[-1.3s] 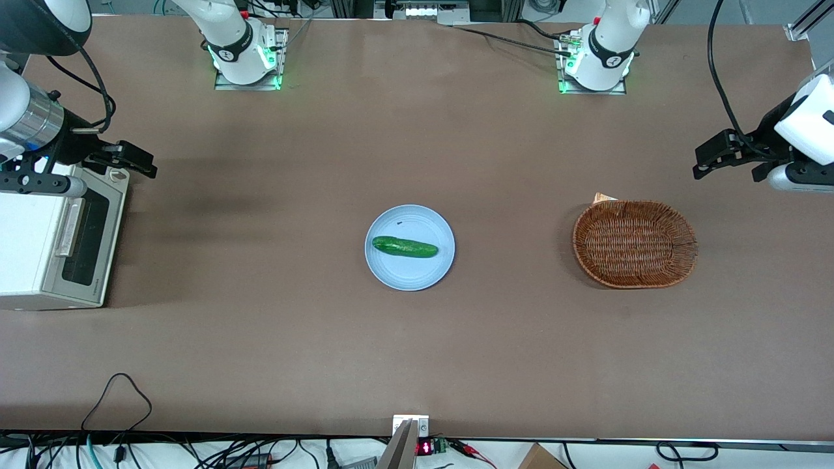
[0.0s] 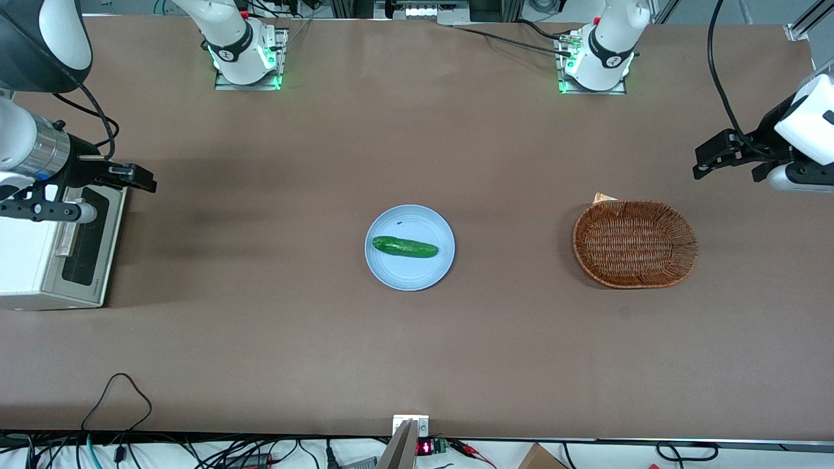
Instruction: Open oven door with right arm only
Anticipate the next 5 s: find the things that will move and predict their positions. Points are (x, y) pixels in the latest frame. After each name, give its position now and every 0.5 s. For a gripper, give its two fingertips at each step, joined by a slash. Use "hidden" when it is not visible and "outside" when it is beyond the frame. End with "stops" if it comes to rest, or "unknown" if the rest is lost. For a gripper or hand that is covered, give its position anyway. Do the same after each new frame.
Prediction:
oven door with glass window: (83, 241) (83, 241) (83, 241) (83, 241) (83, 241) (86, 241) (89, 241) (101, 242) (116, 243) (128, 245) (139, 248)
left gripper: (155, 189)/(152, 177) (137, 175)/(136, 165) (111, 186)/(108, 177) (78, 222)/(72, 220) (70, 232)/(60, 232) (76, 232)/(65, 232) (82, 232)/(72, 232) (106, 235)/(96, 235) (136, 240)/(127, 240) (157, 244)/(148, 244) (177, 249)/(168, 249)

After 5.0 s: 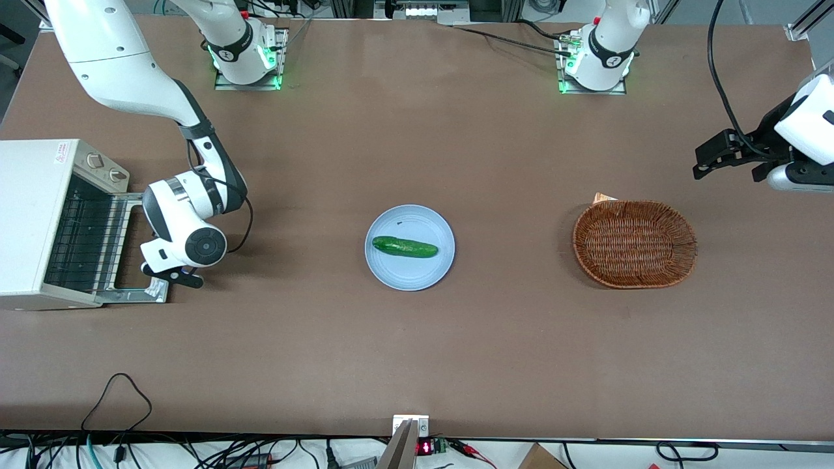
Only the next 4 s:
left gripper: (177, 249)/(168, 249) (195, 246)/(189, 242) (195, 232)/(194, 223) (163, 208)/(162, 197) (139, 186)/(136, 171) (149, 174)/(147, 156) (152, 169)/(150, 150) stops

